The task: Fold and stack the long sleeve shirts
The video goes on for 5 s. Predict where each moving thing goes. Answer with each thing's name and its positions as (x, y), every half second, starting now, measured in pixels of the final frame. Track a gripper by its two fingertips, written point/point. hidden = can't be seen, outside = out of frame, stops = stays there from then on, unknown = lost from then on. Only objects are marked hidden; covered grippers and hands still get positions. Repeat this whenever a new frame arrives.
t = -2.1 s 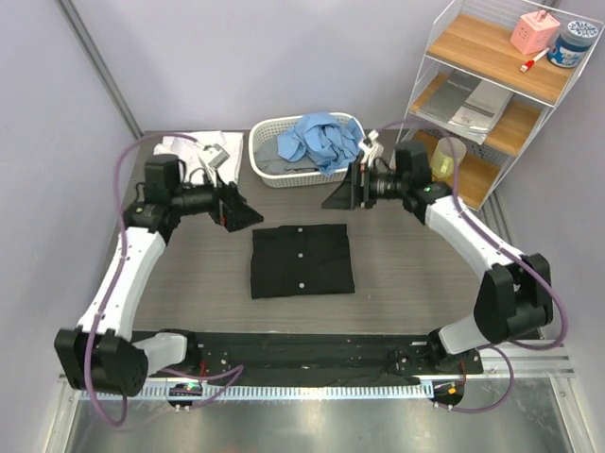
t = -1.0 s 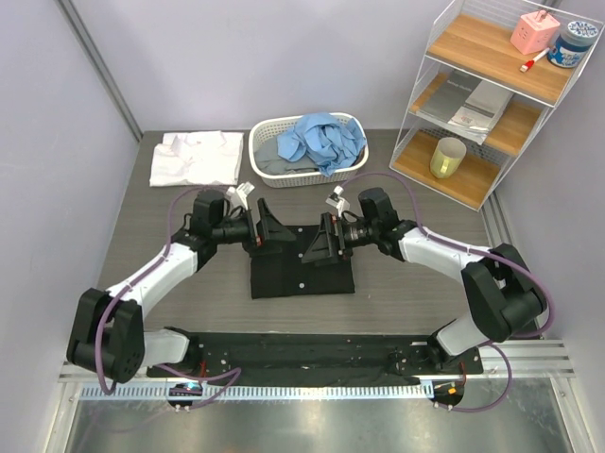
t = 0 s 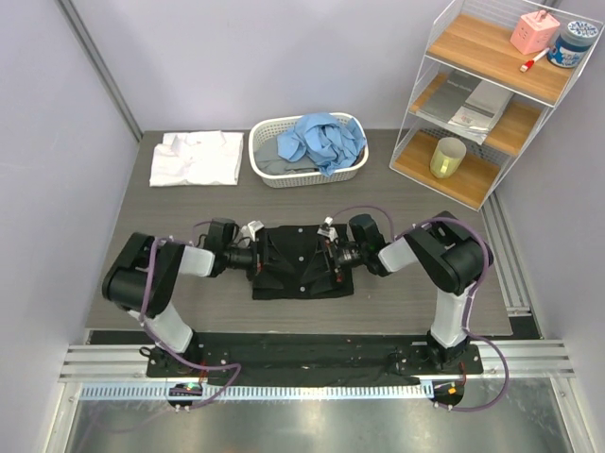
black folded button shirt: (302, 262) (302, 260) (302, 260) (311, 266) (309, 267) (307, 268) (306, 268) (303, 265) (230, 216) (243, 244) (268, 267)
robot's left gripper: (282, 285)/(293, 269) (277, 262)/(285, 254) (283, 248)/(294, 235) (293, 273)/(305, 265) (259, 257)/(274, 249) (261, 269)/(273, 260) (271, 267)/(278, 260) (277, 262)/(278, 261) (223, 217)/(224, 217) (256, 248)/(257, 248) (308, 272)/(315, 279)
robot's right gripper: (302, 280)/(311, 291) (304, 248)/(309, 255) (309, 237)/(318, 245) (288, 250)/(296, 245) (304, 241)/(312, 232) (315, 276)/(325, 272) (314, 274)/(324, 273) (313, 272)/(323, 272) (329, 252)/(340, 252) (338, 262)/(349, 264) (351, 260)/(363, 264)

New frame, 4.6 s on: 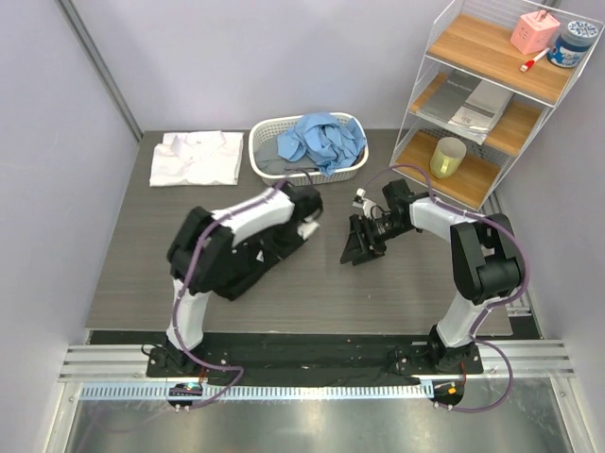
black folded button shirt: (253, 257) (273, 270) (280, 275) (278, 272) (300, 282) (300, 282) (302, 281) (304, 279) (304, 279) (306, 277) (308, 270)
robot's left gripper: (269, 265)/(269, 266) (308, 263)/(320, 274) (259, 247)/(275, 263) (273, 297)/(276, 309) (325, 282)/(332, 301) (269, 254)/(280, 266) (279, 294)/(287, 305) (263, 247)/(275, 257) (253, 257)/(263, 263) (259, 262)/(260, 263) (260, 256)/(260, 256)
robot's right gripper: (342, 261)/(353, 263) (352, 258)/(365, 263) (327, 268)/(340, 272) (318, 257)/(318, 257) (309, 226)/(315, 226) (349, 266)/(354, 264) (344, 256)/(346, 256) (351, 229)/(362, 224) (342, 258)/(351, 253) (346, 254)/(346, 254) (350, 240)/(350, 240)

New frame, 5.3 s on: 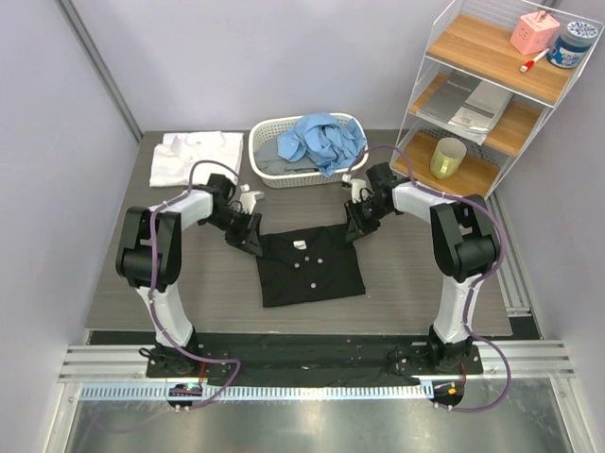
black folded button shirt: (310, 266) (310, 266) (310, 266) (310, 266) (310, 266) (311, 264) (314, 257) (306, 261) (273, 260) (252, 240) (231, 219)
robot's left gripper: (254, 252)/(262, 254) (223, 225)/(248, 225) (213, 270)/(232, 250) (222, 275)/(237, 251) (223, 272)/(237, 248) (227, 276)/(241, 253) (244, 273)/(258, 251) (263, 264)/(274, 245) (240, 240)/(240, 240) (205, 227)/(205, 227) (202, 193)/(202, 193)
robot's right gripper: (348, 240)/(351, 239) (317, 228)/(320, 224) (279, 308)/(280, 299) (272, 312)/(273, 302) (266, 305)/(267, 292) (269, 297)/(269, 297) (273, 279)/(273, 278) (259, 272)/(259, 272) (250, 271)/(259, 253) (295, 237)/(315, 217) (307, 240)/(328, 220)

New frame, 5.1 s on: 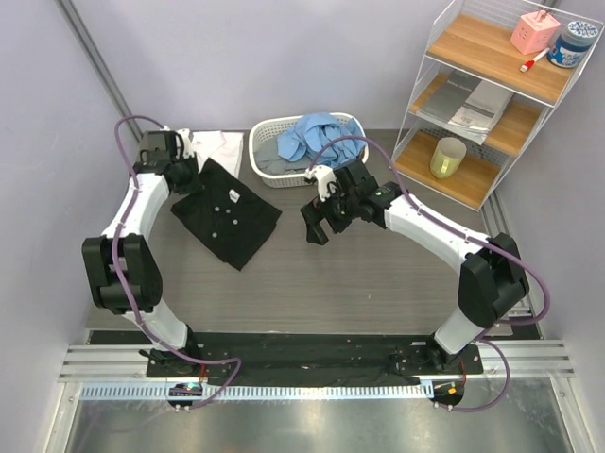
black folded button shirt: (226, 214) (220, 196) (215, 178) (213, 169) (212, 161) (211, 153) (207, 143) (196, 150) (192, 160) stops
robot's left gripper: (201, 188)/(201, 188) (195, 170)/(195, 170) (192, 157)/(192, 157) (198, 143)/(198, 143) (202, 132)/(202, 132) (191, 124)/(191, 124) (186, 121)/(186, 121) (166, 152)/(168, 150) (147, 162)/(161, 158) (133, 144)/(146, 145) (152, 172)/(161, 174)

